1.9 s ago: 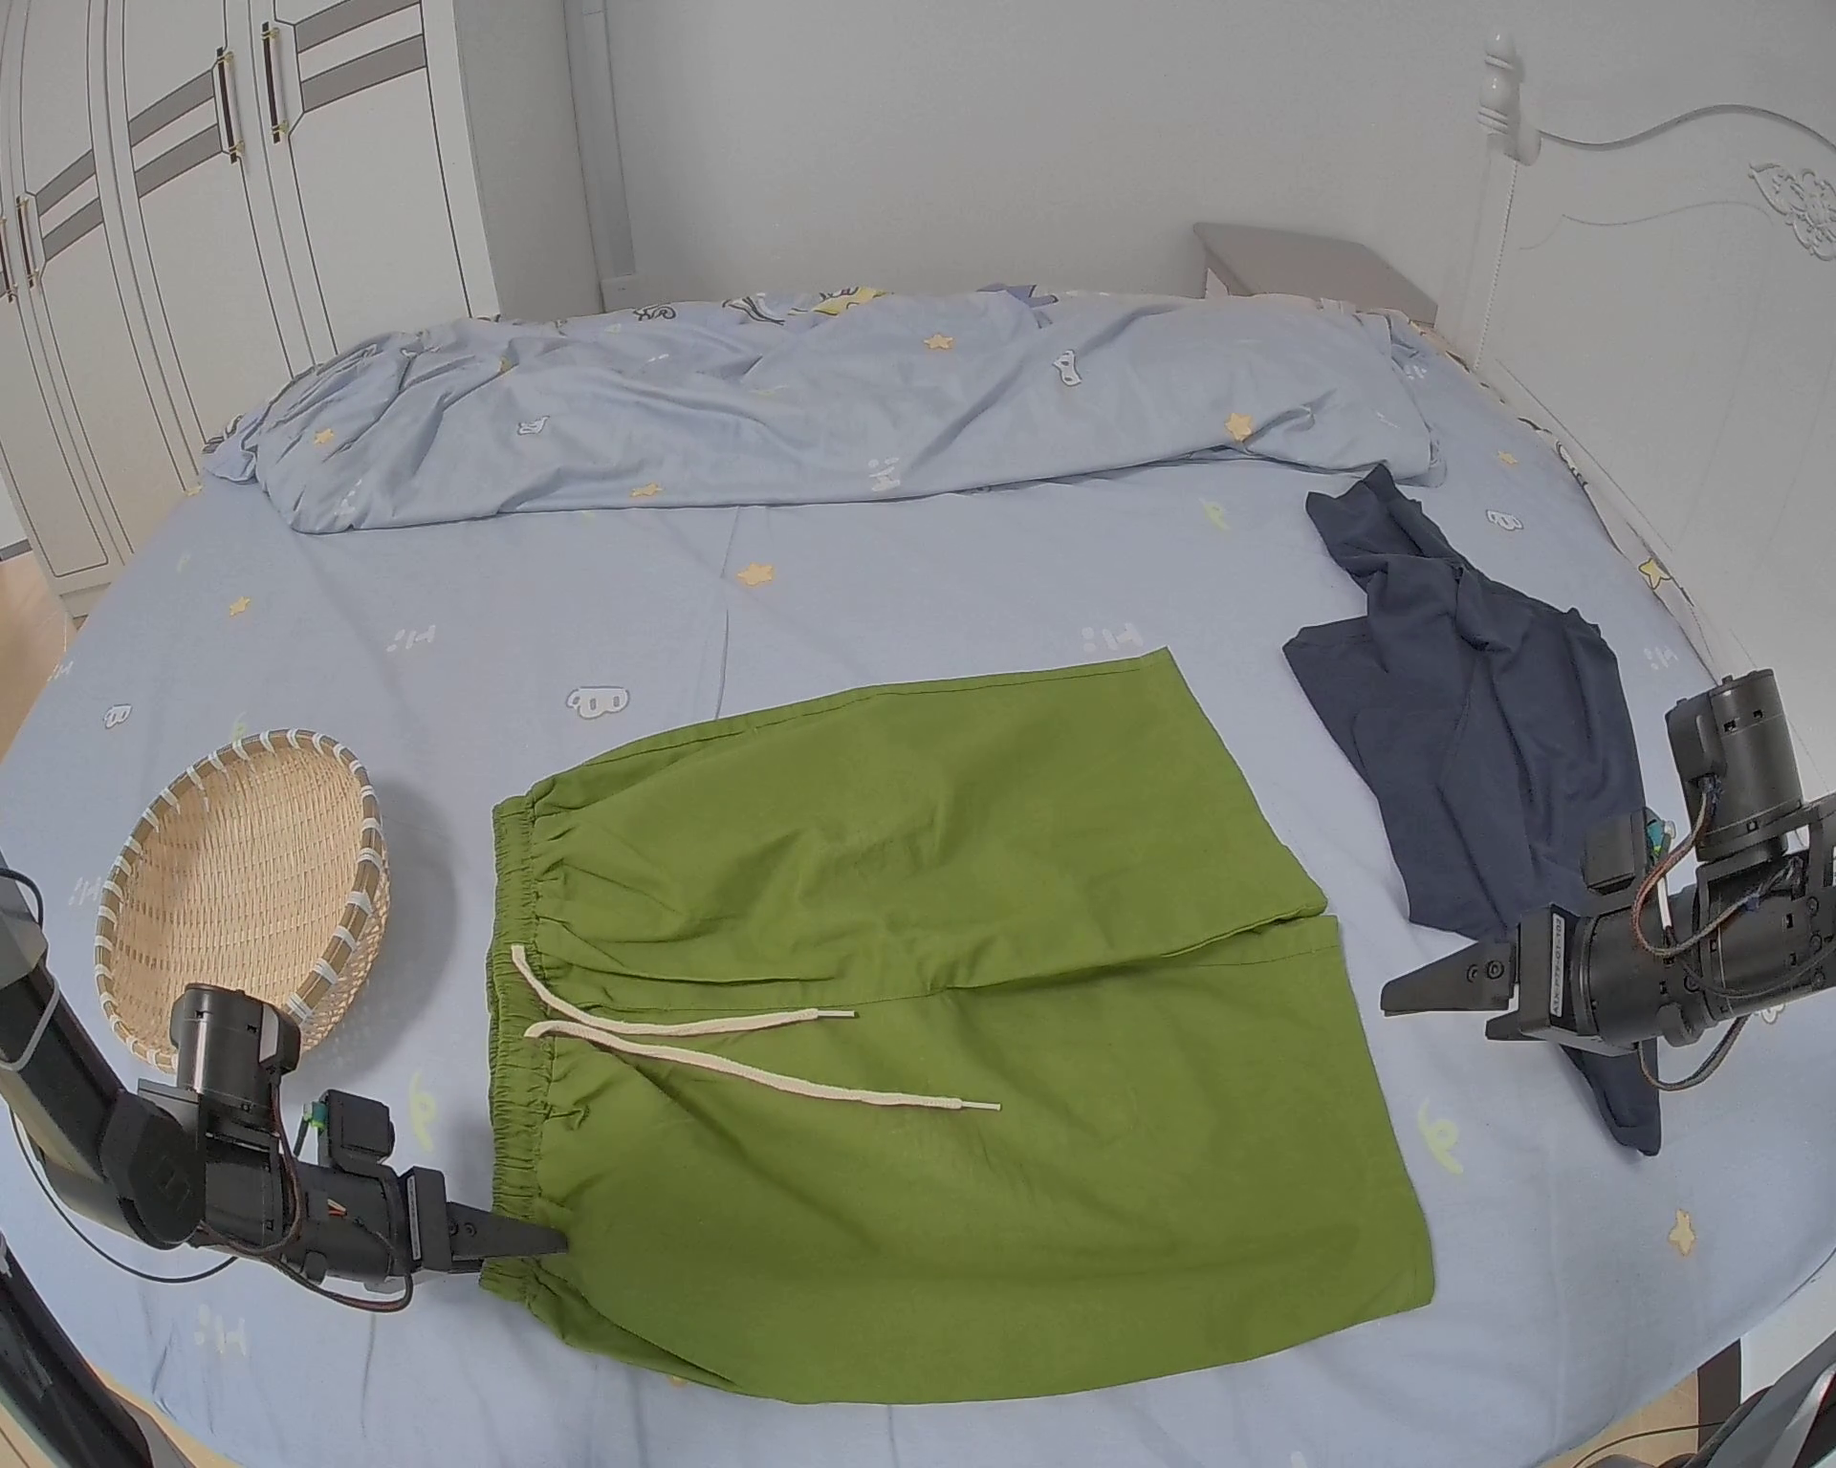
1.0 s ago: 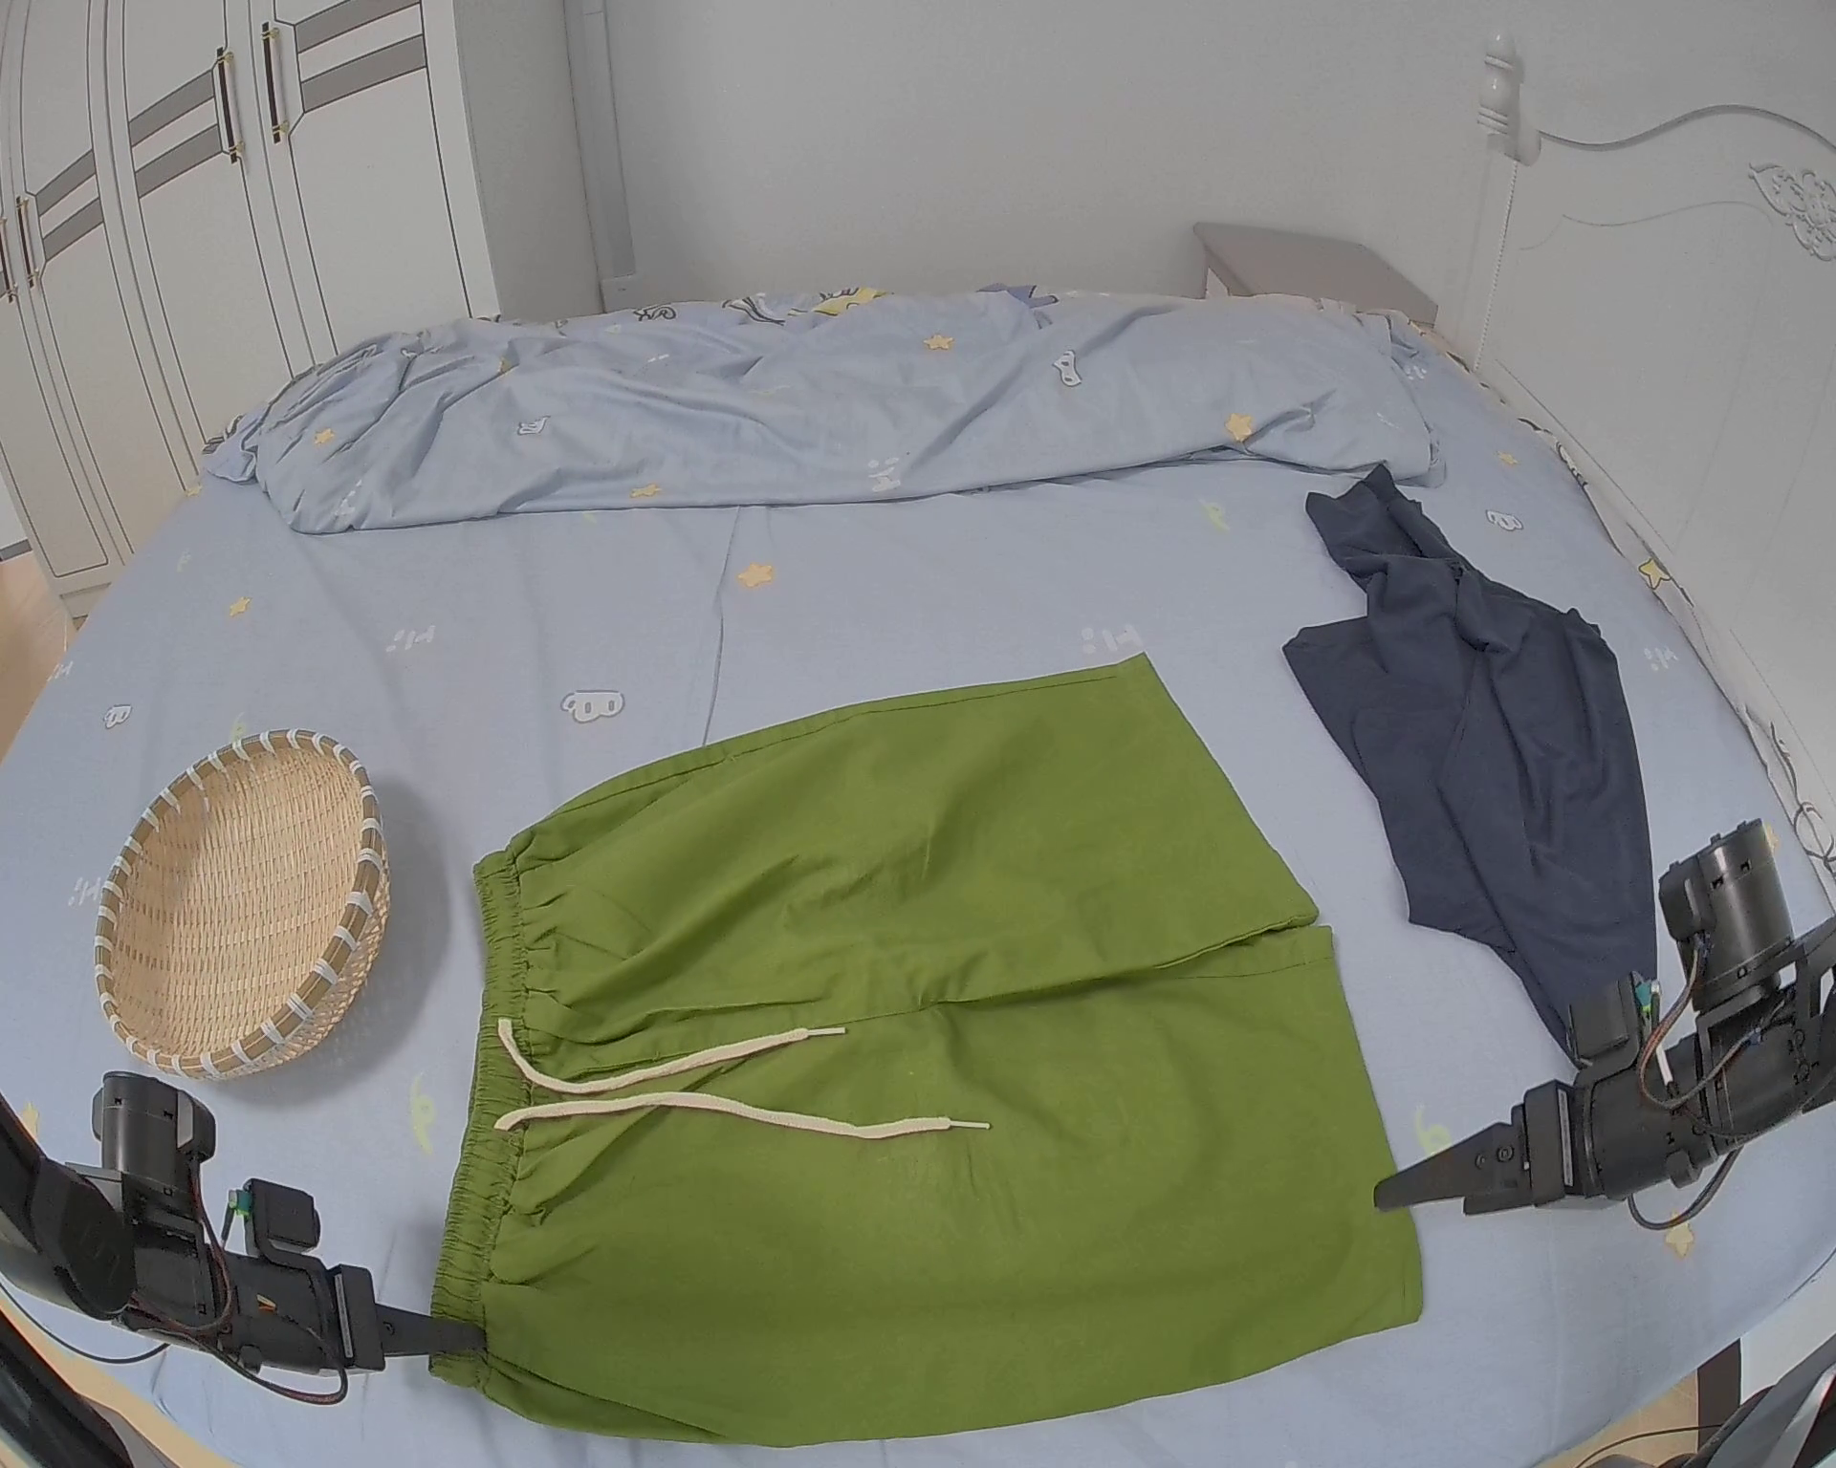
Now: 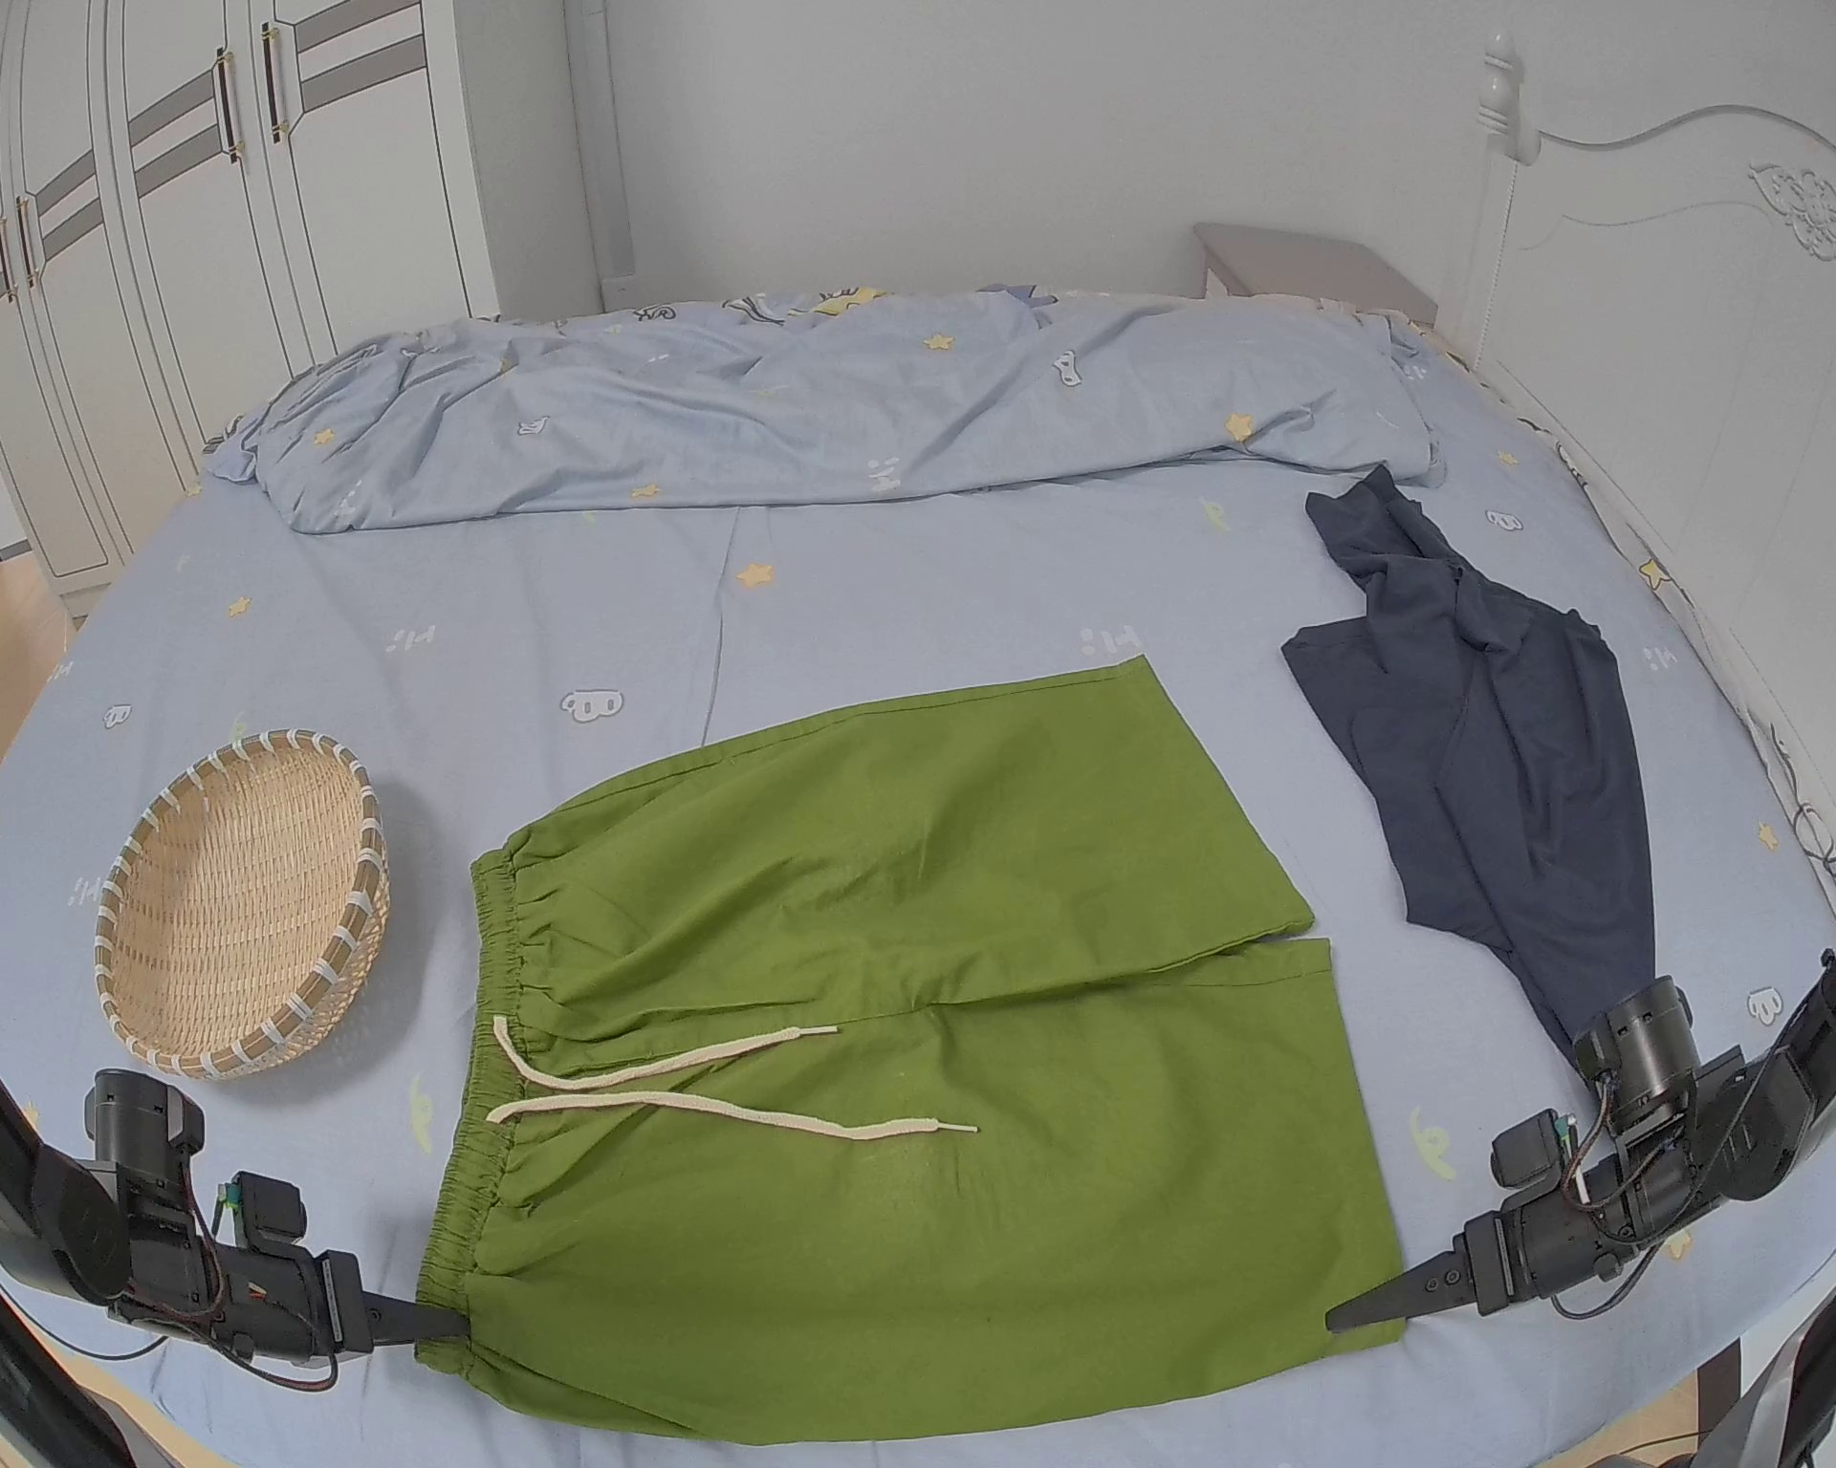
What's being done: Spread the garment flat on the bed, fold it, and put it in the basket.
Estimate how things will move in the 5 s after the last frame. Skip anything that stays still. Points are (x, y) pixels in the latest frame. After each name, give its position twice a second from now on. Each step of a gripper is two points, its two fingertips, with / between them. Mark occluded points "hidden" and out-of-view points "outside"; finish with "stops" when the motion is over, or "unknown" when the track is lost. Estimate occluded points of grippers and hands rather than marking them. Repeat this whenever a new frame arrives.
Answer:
green drawstring shorts: (901, 1069) (901, 1069) (901, 1069) (903, 1084) (905, 1097) (900, 1085) (901, 990) (897, 893) (894, 860) stops
robot's left gripper: (454, 1324)/(462, 1322) (455, 1323)/(462, 1322) (455, 1324)/(462, 1322) (438, 1314)/(445, 1312) (427, 1360)/(434, 1358) (417, 1349)/(424, 1346) (347, 1131)/(353, 1124) (373, 820)/(379, 807) (395, 865)/(401, 853) (391, 901)/(398, 890) (405, 892)/(412, 882)
robot's right gripper: (1332, 1320)/(1397, 1311) (1312, 1325)/(1371, 1313) (1327, 1330)/(1367, 1324) (1383, 1332)/(1387, 1332) (1424, 1433)/(1428, 1431) (1439, 1348)/(1442, 1346) (1444, 977)/(1449, 978) (1343, 662)/(1352, 665) (1277, 569)/(1285, 571) (1258, 574)/(1267, 577) (1274, 615)/(1283, 617)

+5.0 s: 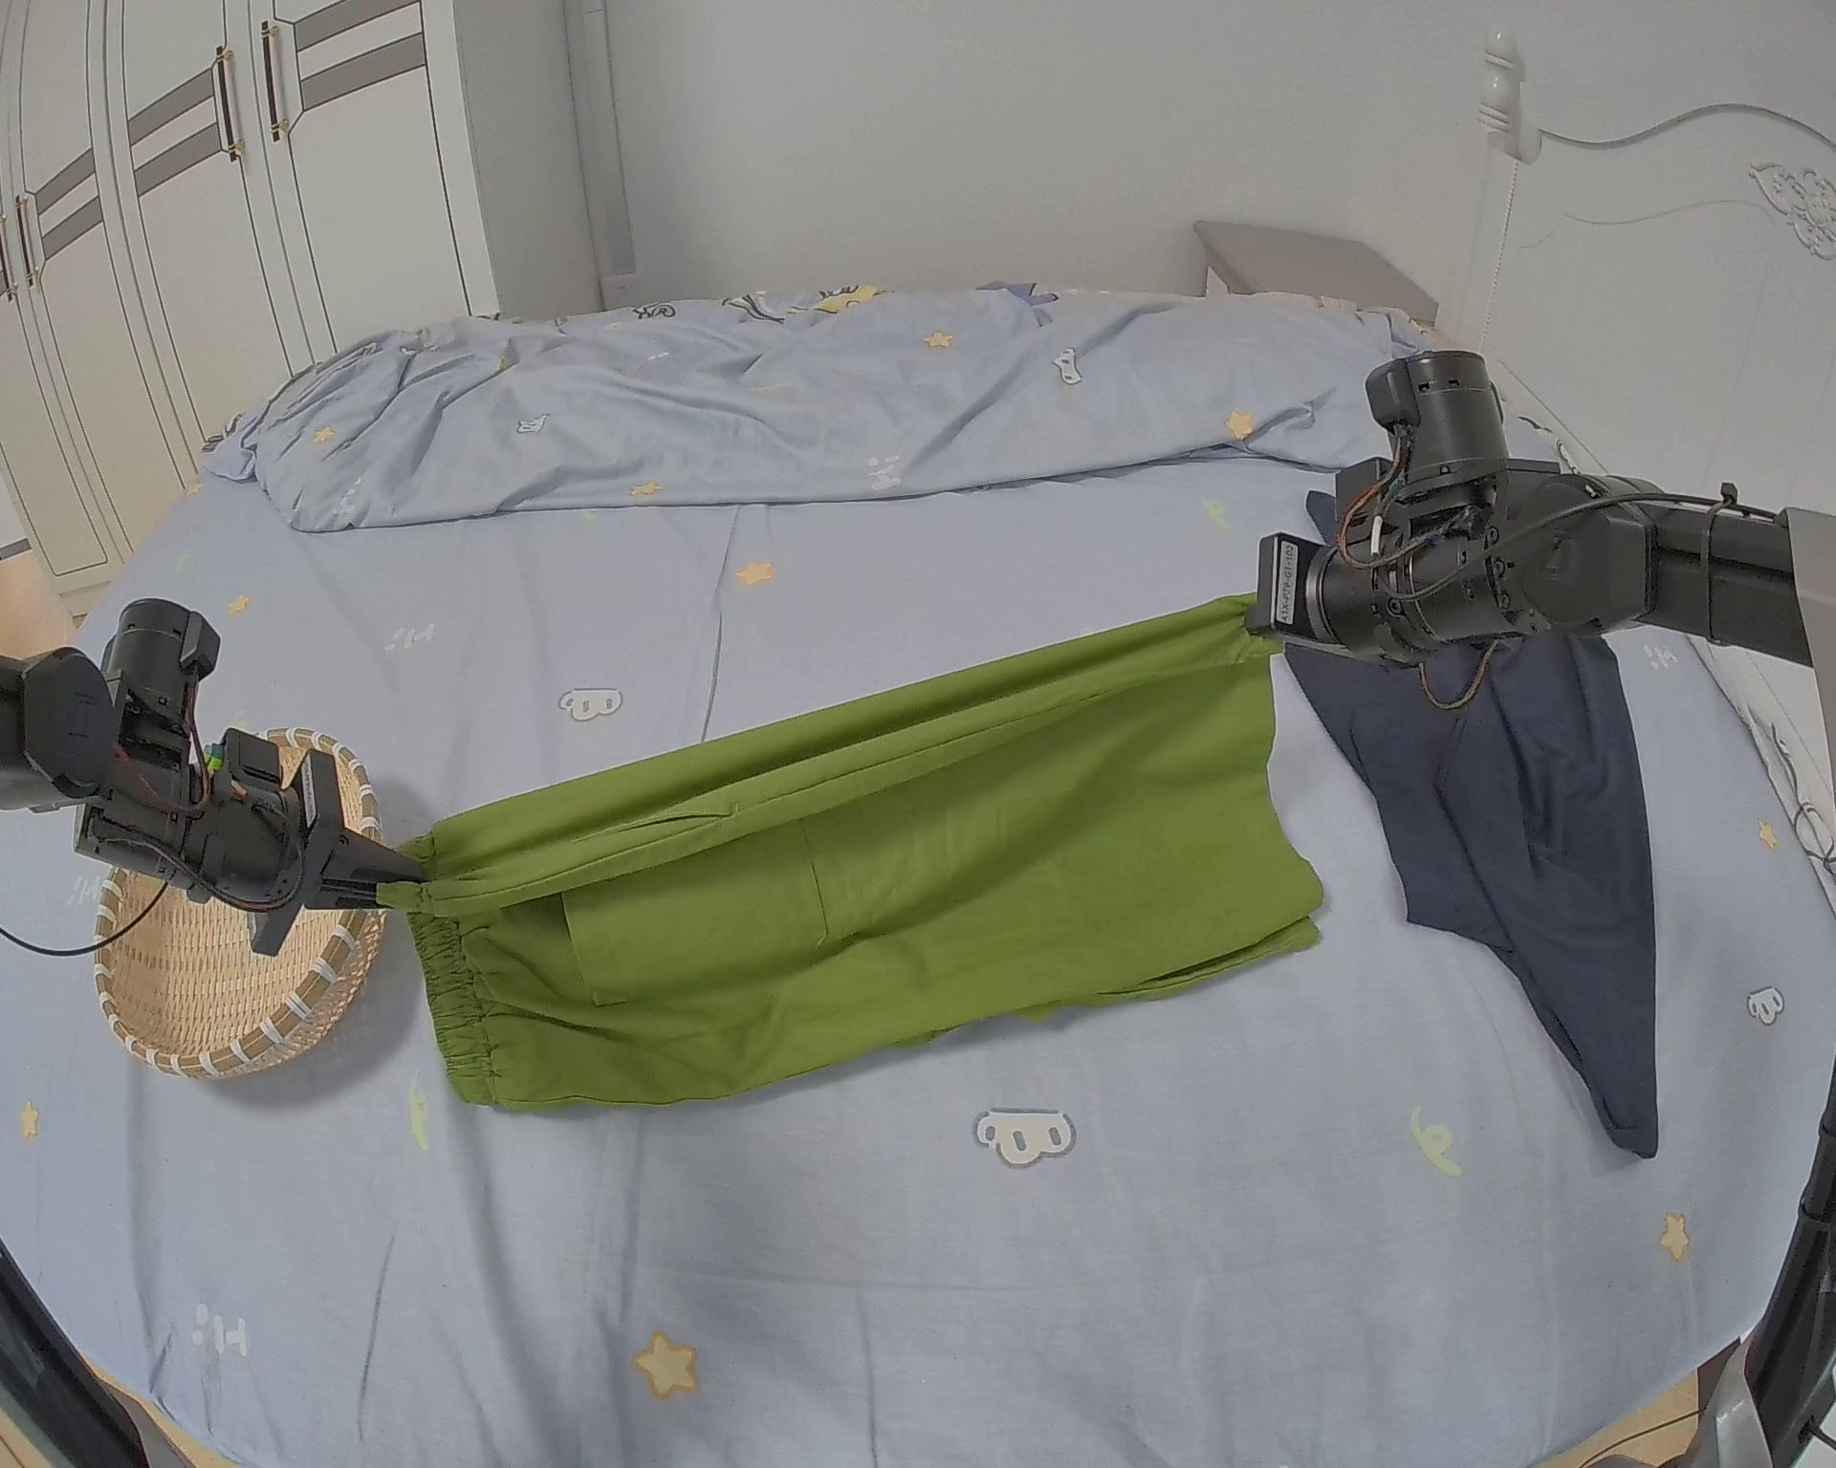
robot's left gripper: (405, 892)/(412, 882) (420, 901)/(427, 891) (426, 911)/(433, 902) (436, 912)/(451, 893) (473, 900)/(547, 800) (505, 795)/(563, 687) (510, 807)/(573, 693) (461, 961)/(533, 868) (455, 1009)/(525, 934) (474, 1000)/(543, 930) (491, 1003)/(559, 935)
robot's right gripper: (1274, 615)/(1283, 617) (1266, 634)/(1274, 636) (1250, 674)/(1259, 676) (1228, 678)/(1265, 687) (1165, 682)/(1290, 709) (1190, 671)/(1315, 702) (1208, 679)/(1332, 717) (1268, 714)/(1383, 771) (1274, 722)/(1390, 781) (1262, 732)/(1380, 789) (1262, 734)/(1379, 791)

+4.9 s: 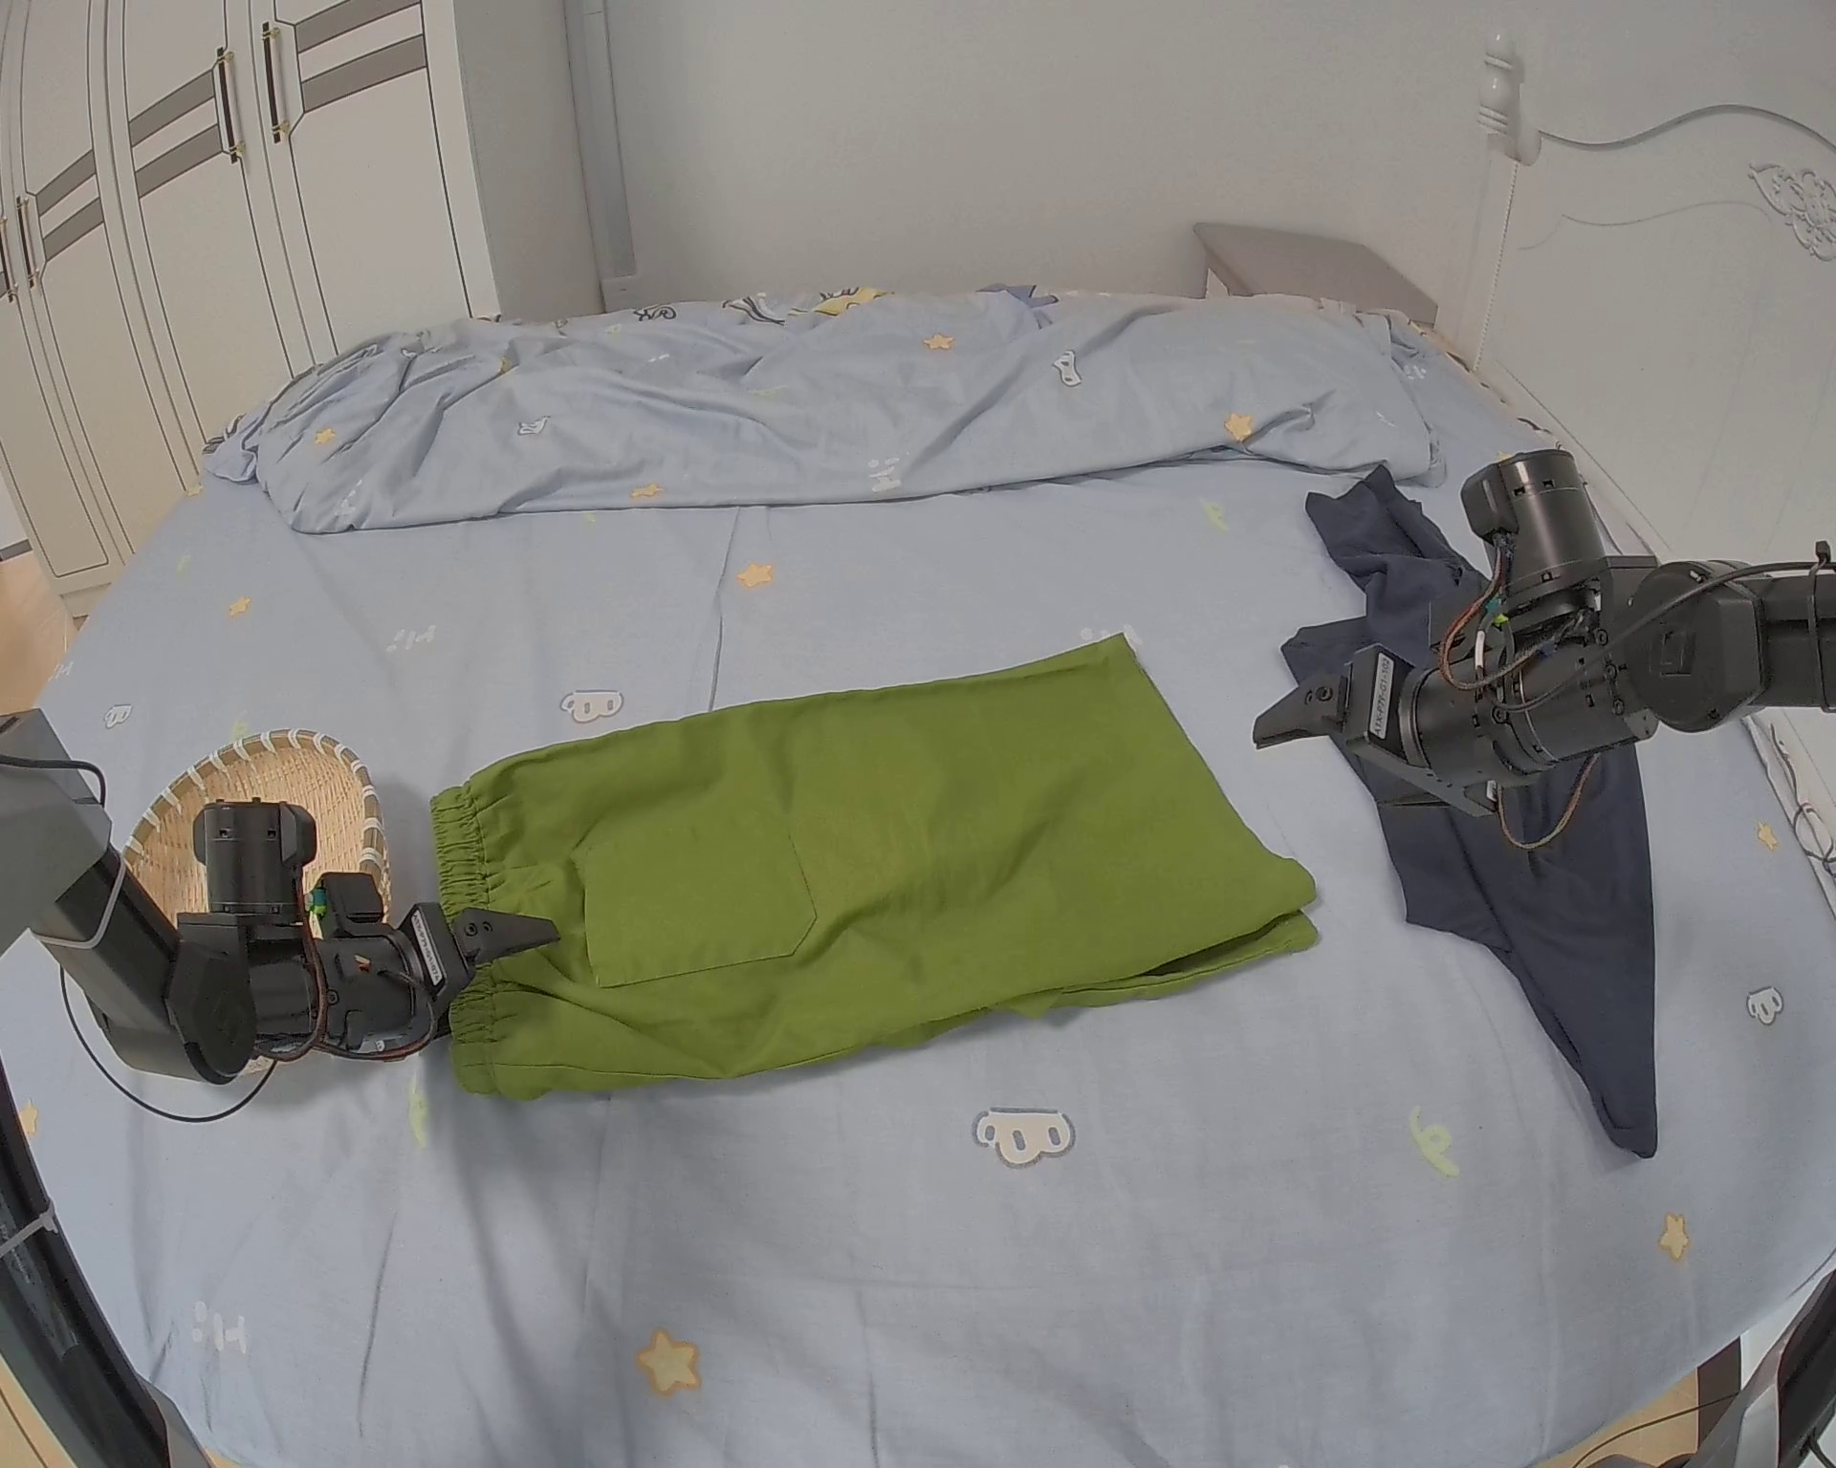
green drawstring shorts: (863, 866) (863, 866) (863, 866) (855, 863) (855, 863) (855, 863) (852, 863) (849, 863) (869, 943) (872, 1130) (863, 1176)
robot's left gripper: (488, 1004)/(556, 937) (507, 998)/(576, 931) (525, 955)/(535, 945) (512, 939)/(522, 929) (512, 937)/(522, 927) (512, 937)/(521, 927) (511, 937)/(521, 926) (504, 936)/(514, 925) (493, 1021)/(504, 1012) (453, 1148)/(465, 1143) (434, 1205)/(445, 1201)
robot's right gripper: (1262, 734)/(1379, 791) (1261, 735)/(1379, 791) (1265, 734)/(1379, 792) (1273, 791)/(1362, 852) (1240, 862)/(1319, 921) (1229, 866)/(1304, 927) (1244, 892)/(1287, 927) (1272, 912)/(1278, 917) (1333, 975)/(1340, 979) (1388, 1258)/(1397, 1258) (1385, 1347)/(1393, 1345)

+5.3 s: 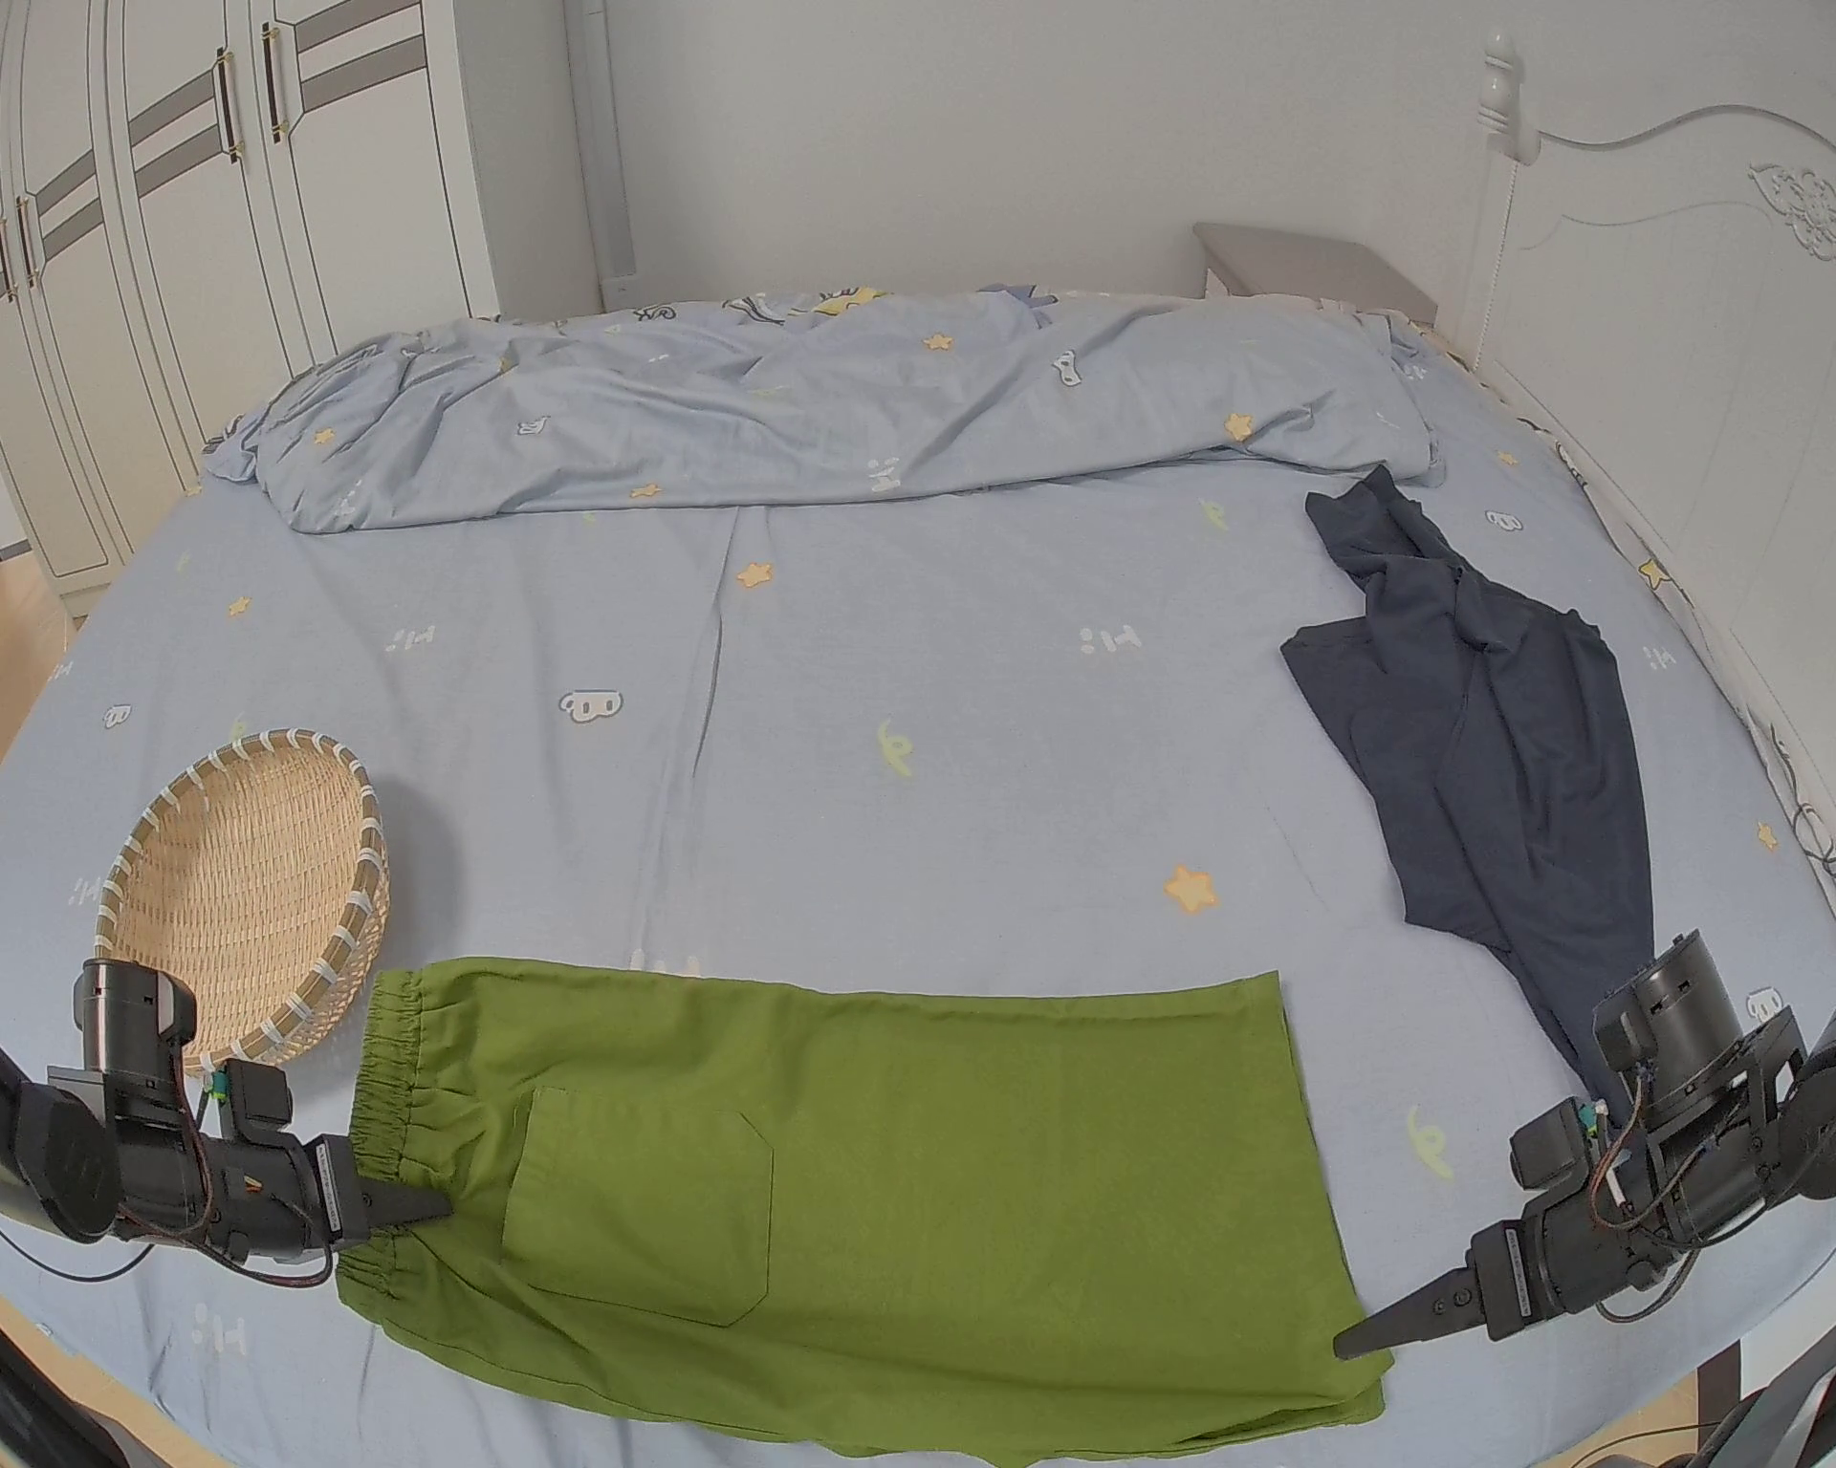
green drawstring shorts: (858, 1204) (835, 1204) (790, 1194) (808, 1181) (890, 1189) (973, 1197) (1005, 1211) (1024, 1227) stops
robot's left gripper: (433, 1205)/(445, 1201) (420, 1201)/(432, 1200) (335, 1120)/(348, 1118) (384, 1090)/(402, 1090) (610, 1108)/(640, 1112) (917, 1171)/(954, 1181) (1095, 1150)/(1132, 1156) (1092, 1120)/(1314, 1133) (1102, 1093)/(1338, 1069) (742, 1127)/(887, 1090) (725, 1171)/(856, 1139)
robot's right gripper: (1343, 1345)/(1422, 1329) (1333, 1134)/(1445, 1126) (1330, 1026)/(1449, 1026) (1334, 1025)/(1453, 1026) (1336, 1027)/(1455, 1028) (1337, 1030)/(1455, 1030) (1336, 1035)/(1455, 1035) (1336, 1036)/(1455, 1036) (1318, 1045)/(1438, 1042) (1128, 1163)/(1257, 1132) (1089, 1395)/(1221, 1336)

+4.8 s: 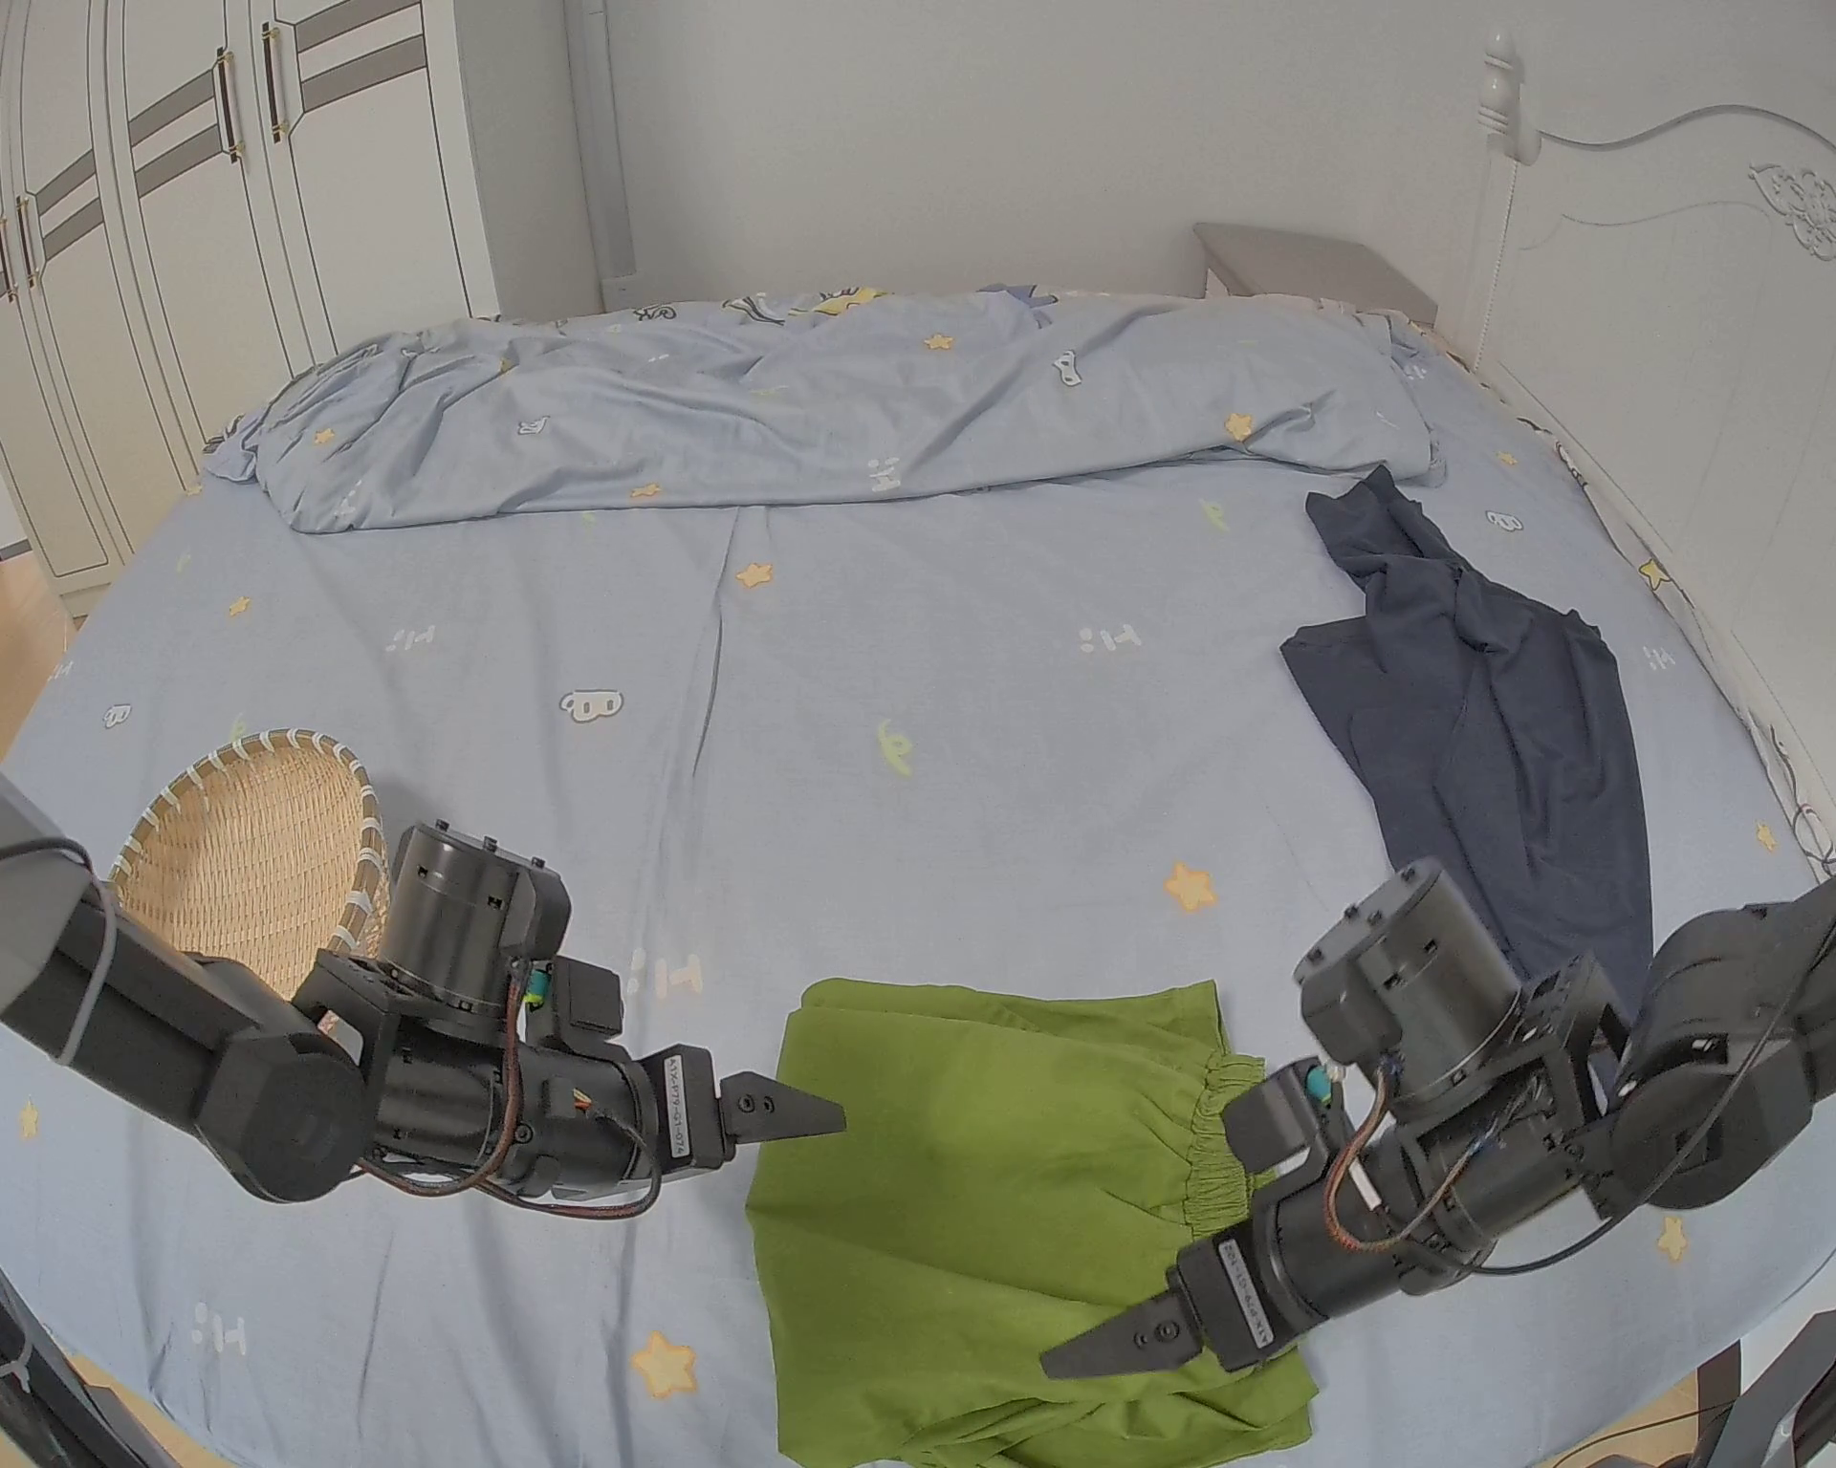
green drawstring shorts: (1024, 1227) (1036, 1227) (1044, 1230) (1046, 1228) (999, 1204) (865, 1156) (773, 1101) (753, 1103) (733, 1105) (678, 1020) (540, 751)
robot's left gripper: (706, 1152)/(838, 1117) (772, 1200)/(905, 1176) (855, 1207)/(986, 1184) (890, 1229)/(1003, 1212) (879, 1196)/(891, 1195) (756, 1102)/(768, 1100) (708, 1037)/(721, 1035) (744, 1076)/(757, 1076) (749, 1100)/(762, 1102) (650, 967)/(662, 974) (452, 604)/(462, 606)
robot's right gripper: (1051, 1354)/(1186, 1292) (1133, 1401)/(1259, 1350) (1138, 1393)/(1263, 1345) (1138, 1390)/(1263, 1343) (1149, 1307)/(1273, 1273) (1246, 1000)/(1360, 1015) (1279, 982)/(1389, 1002) (1283, 978)/(1393, 998) (1280, 985)/(1390, 1003) (1288, 975)/(1397, 994) (1299, 962)/(1407, 981)

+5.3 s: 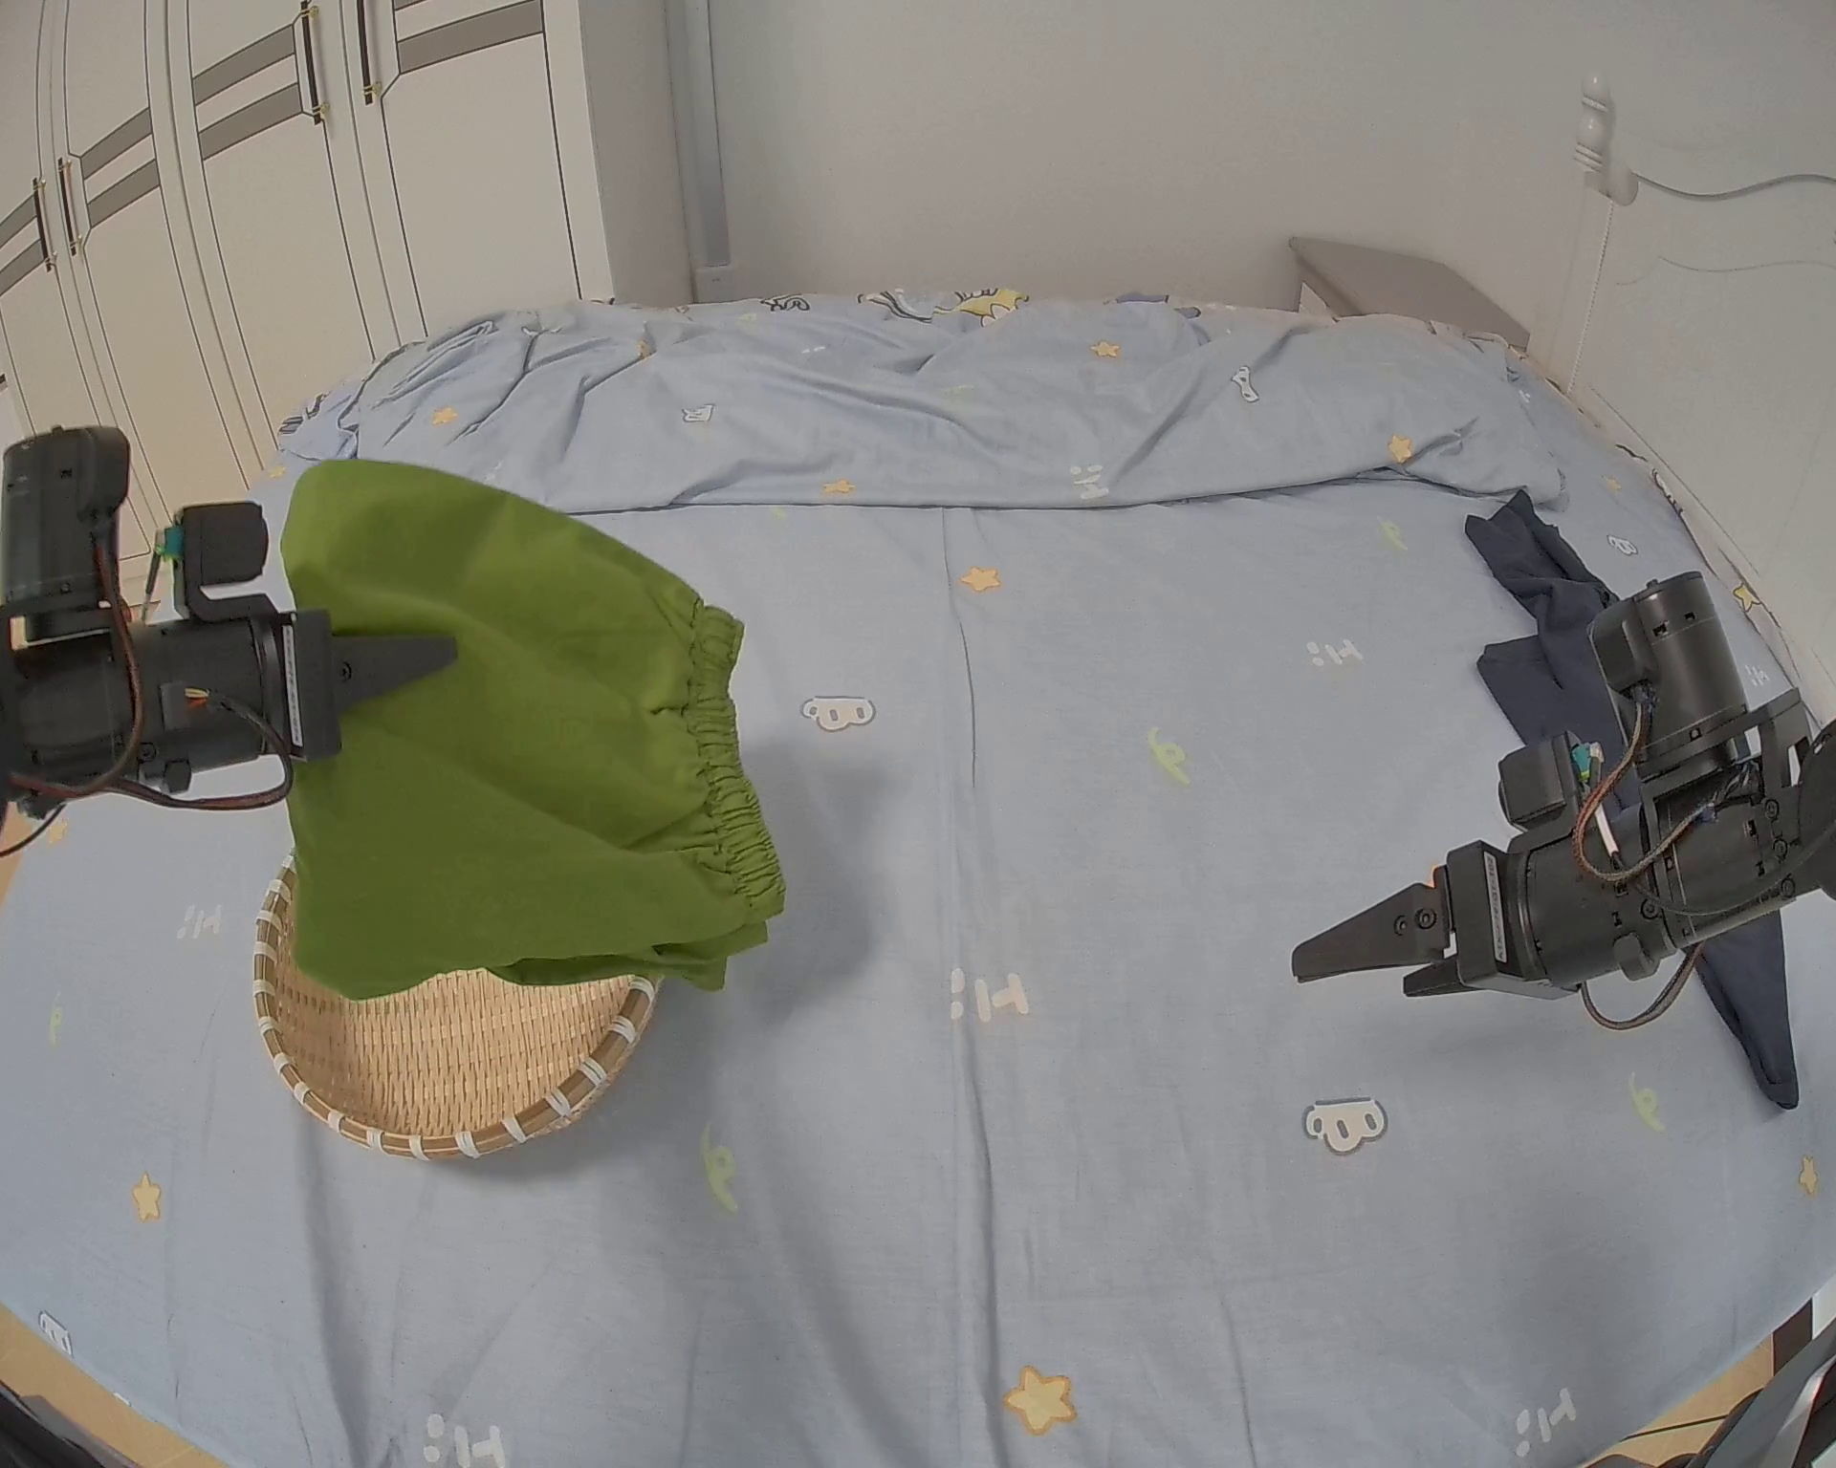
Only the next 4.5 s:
green drawstring shorts: (511, 737) (488, 869) (480, 896) (475, 917) stops
robot's left gripper: (437, 646)/(446, 647) (365, 809)/(373, 807) (376, 920)/(385, 917) (383, 986)/(392, 984) (353, 954)/(410, 946) (264, 914)/(371, 905) (118, 885)/(229, 898) (76, 1174)/(203, 1294) (115, 1278)/(246, 1362) (80, 1242)/(211, 1310)
robot's right gripper: (1301, 963)/(1408, 982) (1303, 959)/(1410, 976) (1299, 965)/(1407, 980) (1295, 976)/(1403, 989) (1292, 978)/(1401, 991) (1300, 977)/(1408, 989) (1530, 1036)/(1603, 988) (1731, 1232)/(1781, 1107) (1700, 1245)/(1799, 1168) (1754, 1191)/outside

